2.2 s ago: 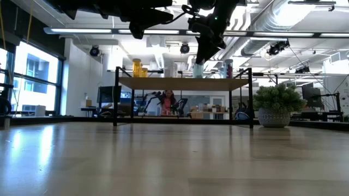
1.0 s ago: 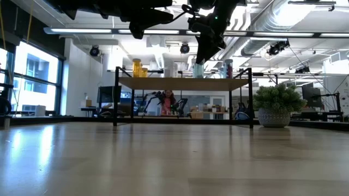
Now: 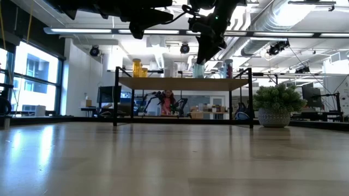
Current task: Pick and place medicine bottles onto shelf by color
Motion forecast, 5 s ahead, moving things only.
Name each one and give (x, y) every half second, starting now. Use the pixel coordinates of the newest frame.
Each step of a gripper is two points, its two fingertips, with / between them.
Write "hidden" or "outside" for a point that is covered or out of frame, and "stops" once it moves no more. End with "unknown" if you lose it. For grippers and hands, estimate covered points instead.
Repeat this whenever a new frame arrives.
robot's right gripper: (198, 64)/(201, 65) (198, 64)/(201, 65) (198, 64)/(202, 65) (197, 64)/(200, 65) (197, 66)/(201, 67) (197, 66)/(201, 67) (196, 66)/(200, 67) (196, 66)/(200, 67) (196, 66)/(200, 67) (195, 63)/(202, 66) (205, 36)/(211, 43)

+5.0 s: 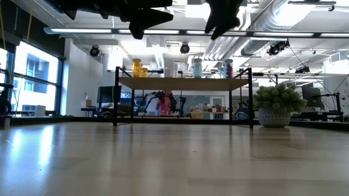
robot's left gripper: (173, 17)/(173, 5) (173, 17)/(173, 5) (169, 23)/(163, 13) (164, 24)/(153, 13) (158, 17)/(148, 2) outside (84, 6)/outside (71, 9)/outside (81, 29)/(64, 17) (85, 34)/(72, 22) (85, 34)/(72, 22)
robot's right gripper: (205, 36)/(211, 43) (222, 6)/(225, 15) (273, 17)/(266, 33) (290, 37)/(278, 52) (288, 29)/(274, 43) (294, 29)/(281, 42) (296, 37)/(283, 50) (296, 48)/(281, 57) (297, 46)/(281, 56) (298, 54)/(284, 65) (296, 54)/(283, 66)

